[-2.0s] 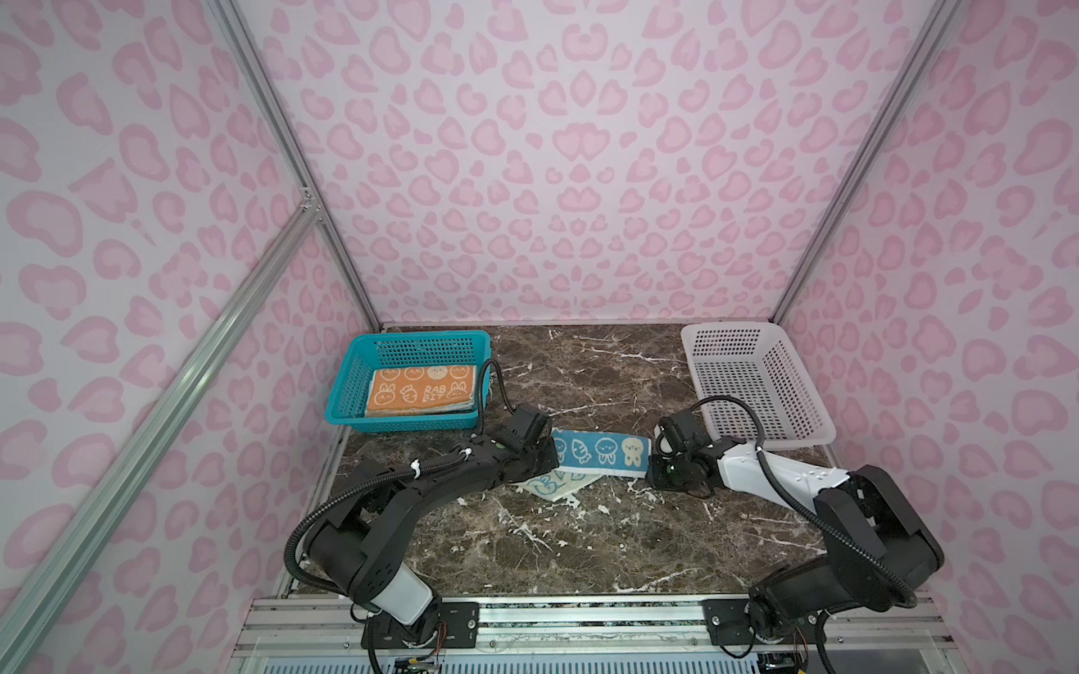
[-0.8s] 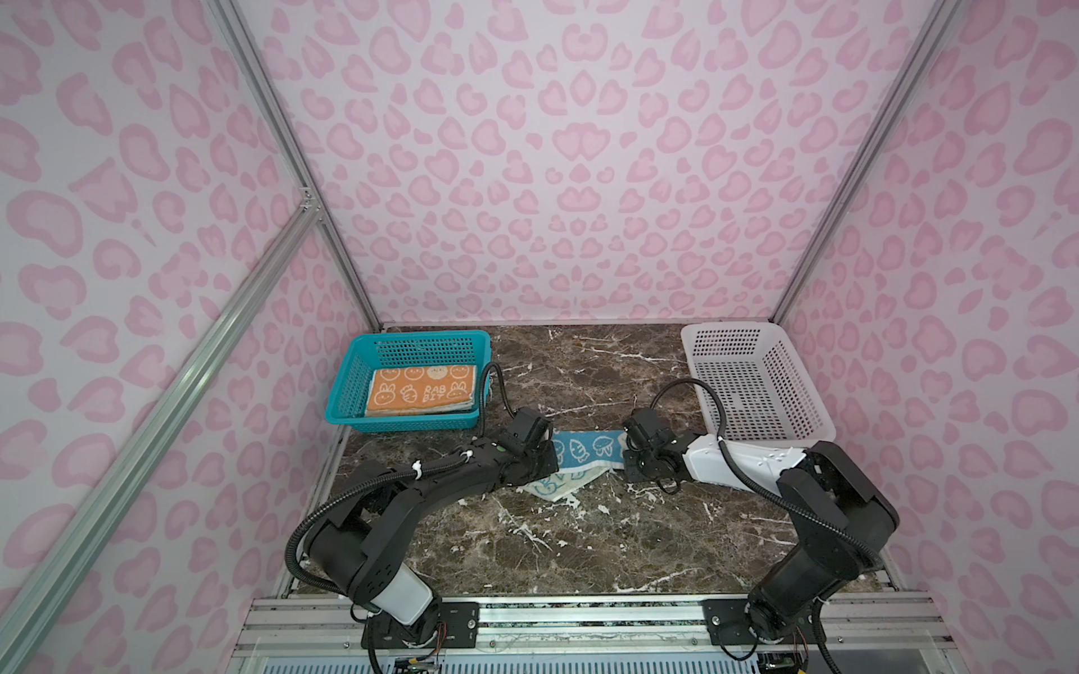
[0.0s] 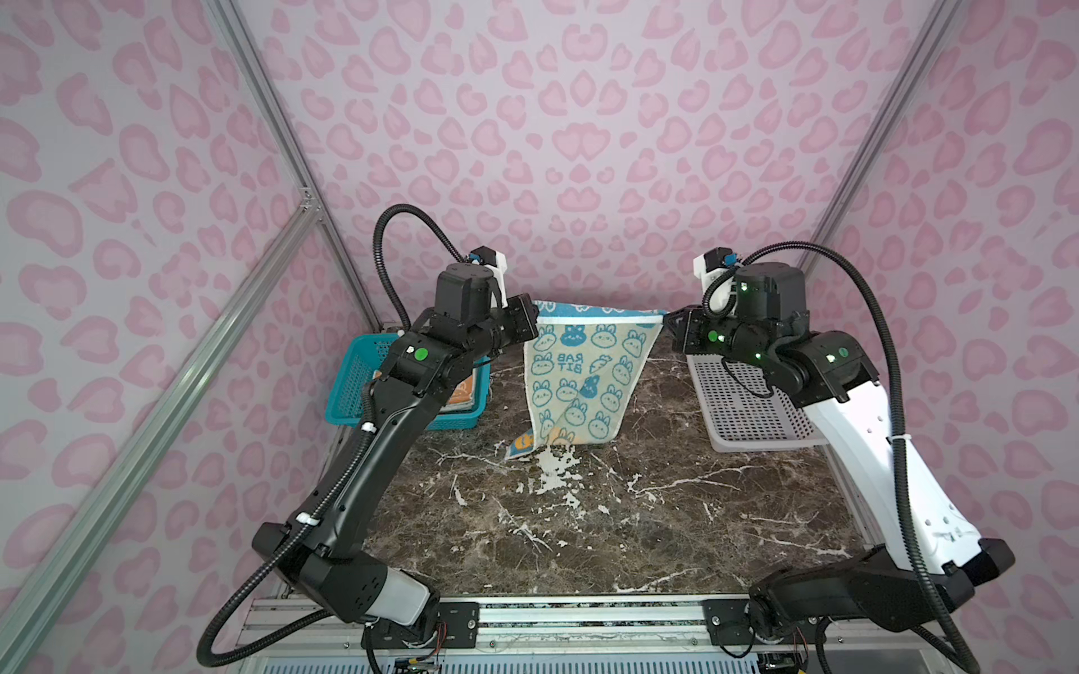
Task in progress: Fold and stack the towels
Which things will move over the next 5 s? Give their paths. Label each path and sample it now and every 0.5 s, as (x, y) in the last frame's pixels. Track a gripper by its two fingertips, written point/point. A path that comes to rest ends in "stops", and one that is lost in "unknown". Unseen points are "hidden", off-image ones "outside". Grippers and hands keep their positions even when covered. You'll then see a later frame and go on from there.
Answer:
blue and cream bunny-print towel: (585, 371) (595, 382) (592, 407) (591, 429) (592, 444) (592, 448) (592, 453) stops
robot's left gripper: (537, 310)/(537, 310) (511, 341)/(511, 341) (532, 299)/(532, 299) (541, 353)/(541, 353) (542, 419)/(542, 419) (544, 423)/(544, 423) (541, 470)/(541, 470) (541, 448)/(541, 448) (544, 487)/(544, 487) (545, 475)/(545, 475) (542, 490)/(542, 490)
robot's right gripper: (664, 319)/(665, 319) (698, 344)/(700, 343) (667, 302)/(668, 302) (644, 357)/(645, 358) (645, 422)/(646, 422) (653, 425)/(654, 426) (646, 481)/(647, 481) (649, 457)/(651, 457) (651, 490)/(652, 491) (650, 475)/(651, 476) (650, 495)/(652, 495)

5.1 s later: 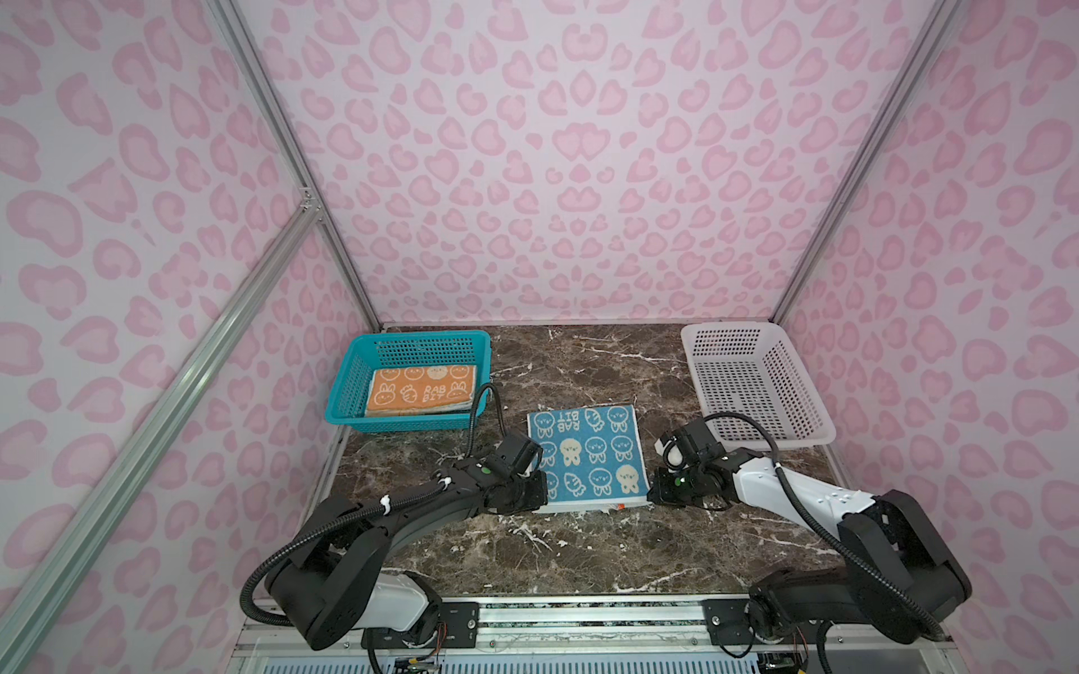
robot's left gripper: (543, 494)/(543, 494) (541, 504)/(545, 503) (531, 500)/(549, 497) (521, 461)/(555, 452) (531, 453)/(566, 441) (536, 449)/(568, 436) (541, 415)/(575, 403) (548, 400)/(578, 384) (543, 414)/(572, 399) (542, 394)/(576, 388) (535, 402)/(573, 406)
robot's right gripper: (650, 497)/(651, 497) (648, 497)/(649, 497) (640, 493)/(655, 495) (616, 474)/(650, 478) (608, 484)/(639, 488) (611, 490)/(640, 492) (616, 435)/(647, 441) (597, 396)/(622, 411) (602, 399)/(624, 416) (611, 385)/(638, 396) (629, 411)/(655, 413)

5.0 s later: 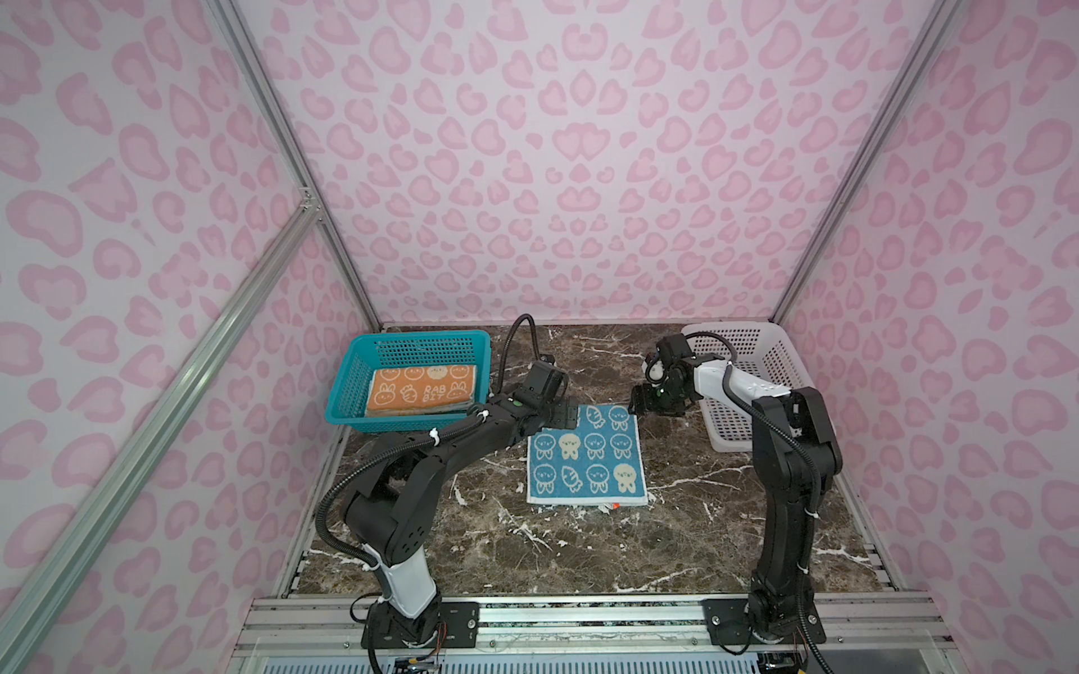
robot's left gripper: (536, 403)/(573, 406) (535, 408)/(572, 411) (534, 410)/(572, 413) (531, 420)/(568, 421) (519, 413)/(554, 410) (524, 409)/(546, 405) (526, 410)/(541, 408) (530, 409)/(537, 408) (533, 407)/(537, 406) (535, 405)/(535, 405) (532, 397)/(532, 397)
robot's right gripper: (629, 411)/(655, 412) (629, 408)/(644, 408) (627, 408)/(633, 408) (626, 409)/(627, 409) (627, 407)/(628, 407) stops

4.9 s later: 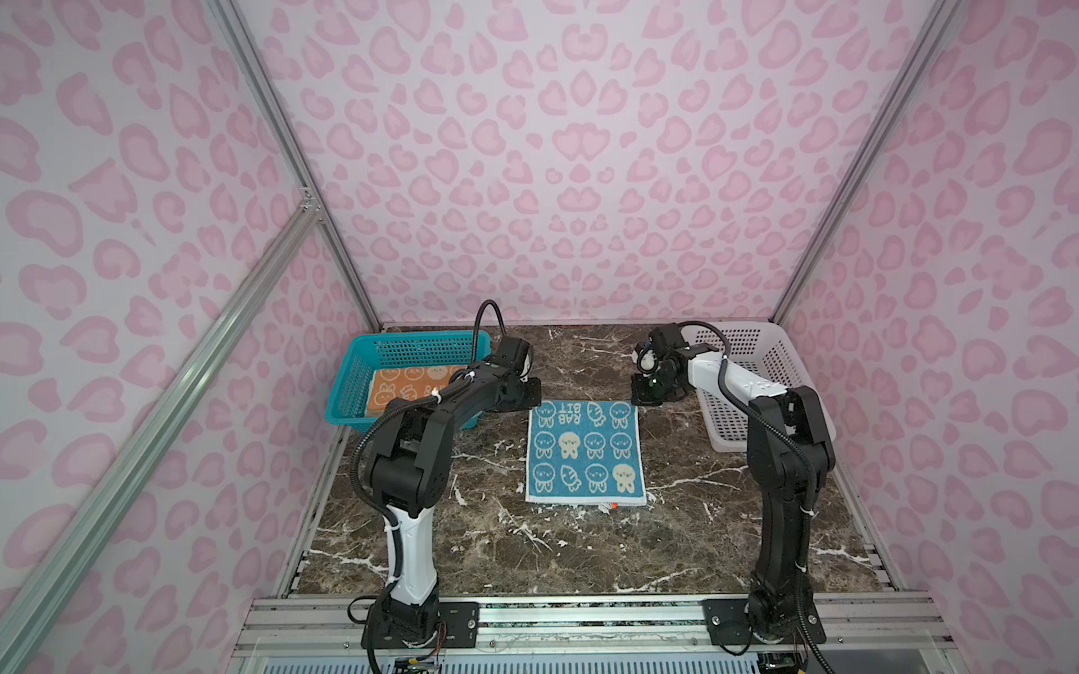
robot's left gripper: (532, 398)/(532, 398) (528, 400)/(528, 400) (523, 447)/(523, 447) (533, 454)/(533, 454) (537, 438)/(537, 438) (534, 436)/(534, 436) (532, 452)/(532, 452) (533, 448)/(533, 448) (531, 458)/(531, 458) (526, 445)/(545, 443) (547, 442)/(565, 437)
robot's right gripper: (631, 402)/(633, 402) (636, 404)/(637, 404) (637, 442)/(638, 442) (630, 458)/(631, 458) (632, 441)/(633, 441) (638, 438)/(639, 439) (643, 454)/(644, 455) (645, 450)/(646, 450) (643, 468)/(645, 468) (627, 455)/(650, 456) (609, 456)/(635, 461)

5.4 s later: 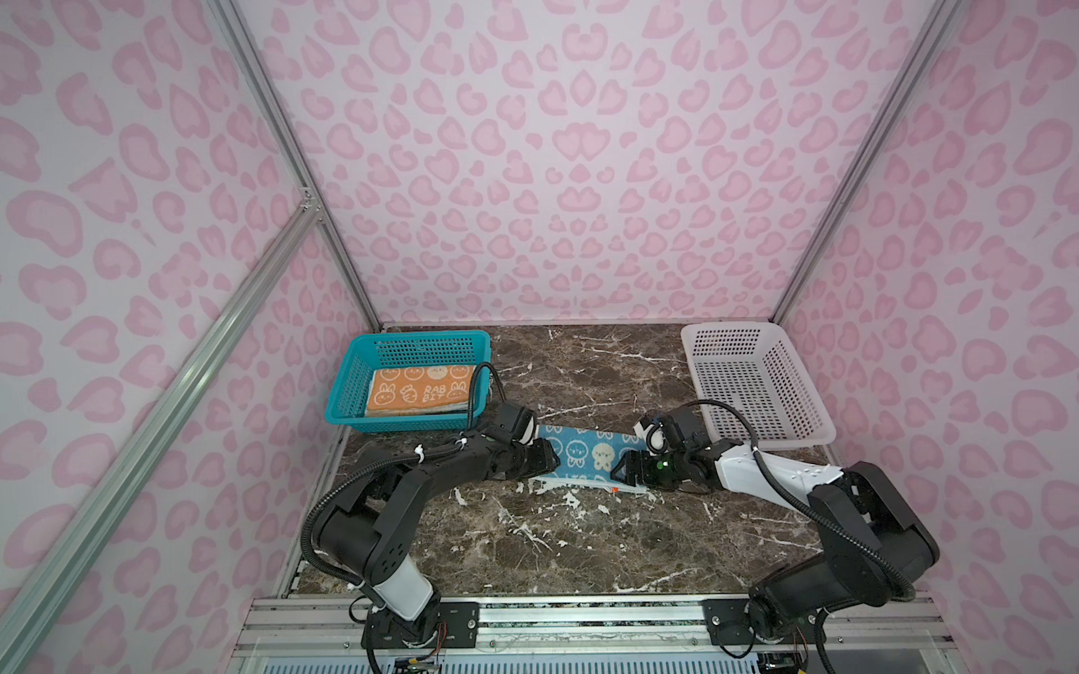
robot's left gripper: (543, 464)/(560, 460) (541, 447)/(558, 444) (534, 458)/(552, 455) (531, 463)/(548, 460) (531, 465)/(547, 462) (535, 466)/(540, 465) (535, 463)/(538, 463) (537, 463)/(537, 463) (533, 452)/(533, 452) (531, 466)/(531, 466) (525, 465)/(542, 462)
robot's right gripper: (611, 476)/(636, 481) (624, 463)/(649, 466) (640, 485)/(655, 487) (641, 483)/(650, 485) (645, 483)/(646, 484) (645, 481)/(646, 481) (645, 480)/(646, 480) (644, 477)/(646, 477) (646, 473)/(647, 473) (644, 489)/(646, 489) (634, 483)/(652, 483)

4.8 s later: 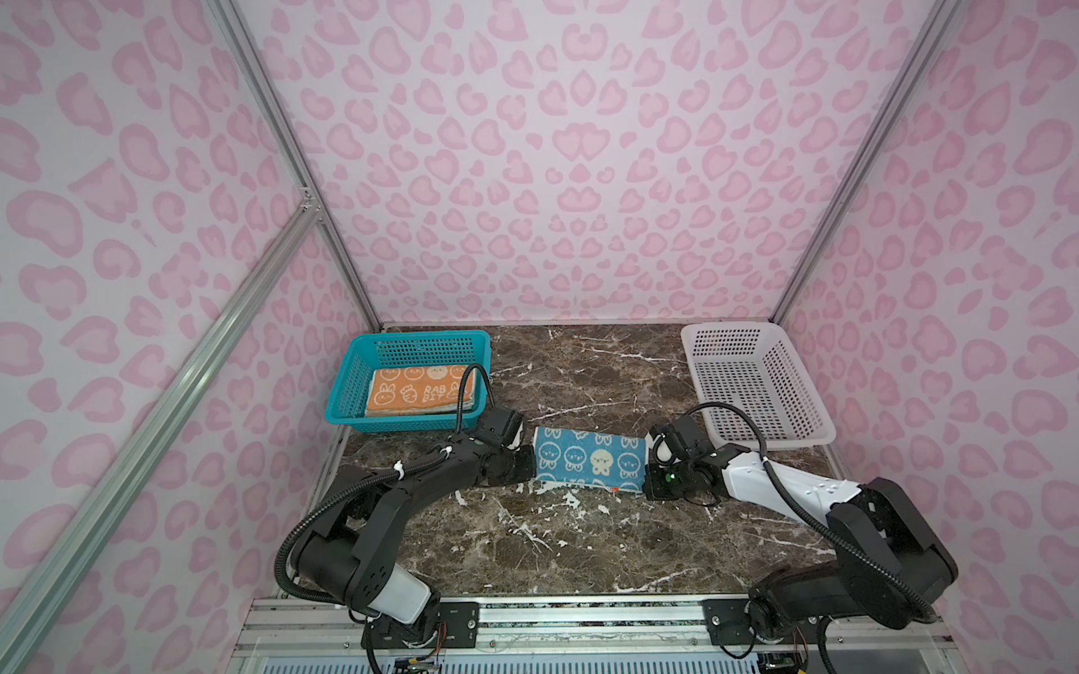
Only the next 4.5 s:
robot's left gripper: (531, 468)/(534, 467) (534, 440)/(555, 436) (553, 463)/(572, 455) (549, 469)/(567, 461) (530, 449)/(563, 441) (550, 426)/(578, 412) (550, 436)/(577, 422) (541, 417)/(572, 407) (523, 451)/(558, 444) (530, 456)/(558, 453)
robot's right gripper: (643, 490)/(644, 490) (616, 465)/(645, 467) (600, 473)/(624, 481) (618, 472)/(639, 481) (630, 452)/(655, 461) (612, 415)/(631, 432) (606, 427)/(623, 444) (614, 421)/(638, 432) (622, 466)/(654, 473) (612, 464)/(643, 468)

